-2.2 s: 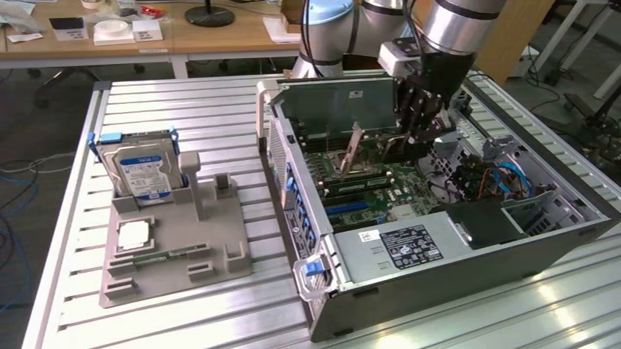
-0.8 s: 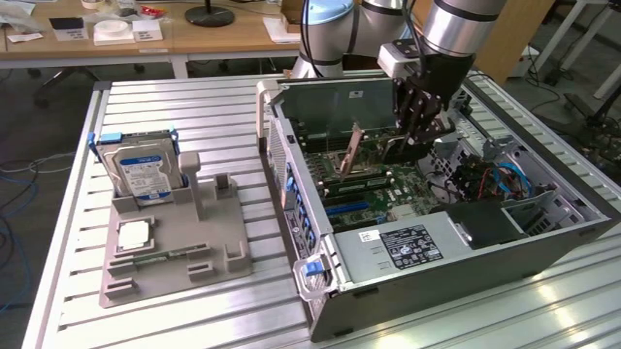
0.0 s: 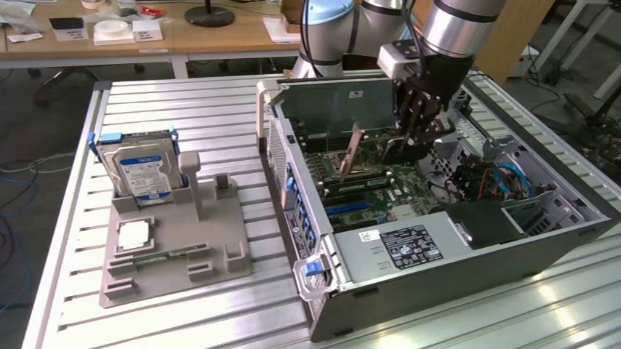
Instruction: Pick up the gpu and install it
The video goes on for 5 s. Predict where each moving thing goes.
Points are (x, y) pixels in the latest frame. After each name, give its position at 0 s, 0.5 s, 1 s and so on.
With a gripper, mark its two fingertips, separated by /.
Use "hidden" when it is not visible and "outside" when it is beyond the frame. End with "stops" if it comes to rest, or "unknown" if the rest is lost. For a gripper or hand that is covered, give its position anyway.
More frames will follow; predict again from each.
graphics card with metal bracket: (385, 149) (385, 151) (384, 153) (384, 155) (383, 156) (383, 158) stops
gripper: (399, 143)/(404, 150) (398, 145)/(403, 152) (397, 147)/(402, 154) (397, 148)/(401, 155) (396, 149)/(401, 156) (396, 150)/(401, 157) (397, 151)/(402, 158) (396, 154)/(400, 161) stops

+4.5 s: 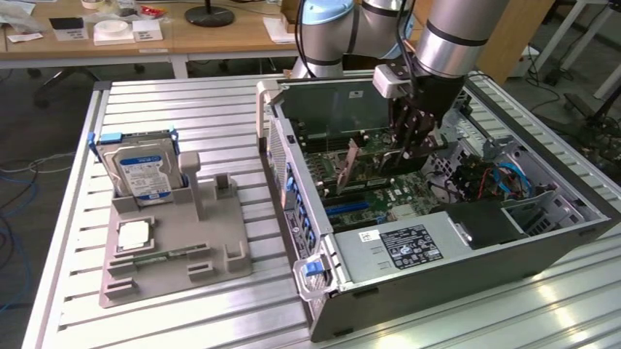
graphics card with metal bracket: (382, 162) (382, 162) (382, 163) (380, 165) (379, 166) (378, 167) (377, 167) (374, 167) stops
gripper: (395, 156)/(400, 163) (395, 156)/(400, 163) (394, 157)/(399, 164) (393, 159)/(398, 166) (394, 160)/(398, 168) (391, 161)/(396, 168) (391, 161)/(395, 168) (388, 162)/(393, 169) (385, 162)/(390, 169) stops

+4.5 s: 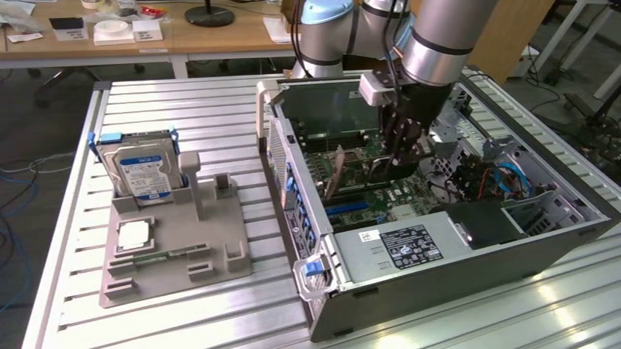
graphics card with metal bracket: (372, 169) (371, 169) (369, 170) (368, 171) (367, 171) (367, 172) (367, 173) (365, 173) (363, 174) stops
gripper: (385, 162)/(389, 170) (382, 163)/(386, 170) (381, 163)/(385, 170) (380, 164)/(384, 171) (380, 164)/(384, 172) (380, 165)/(384, 172) (380, 166)/(384, 173) (377, 166)/(382, 173) (376, 167)/(380, 175) stops

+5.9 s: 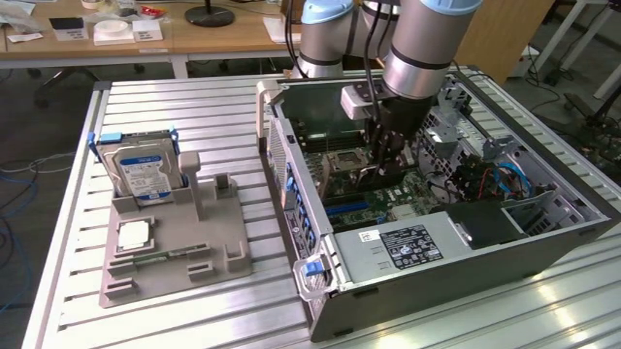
gripper: (373, 171)/(377, 179) (372, 172)/(377, 180) (372, 173)/(376, 180) (372, 174)/(376, 181) (372, 175)/(376, 182) (370, 176)/(374, 183) (368, 177)/(372, 184) (366, 179)/(370, 186) stops

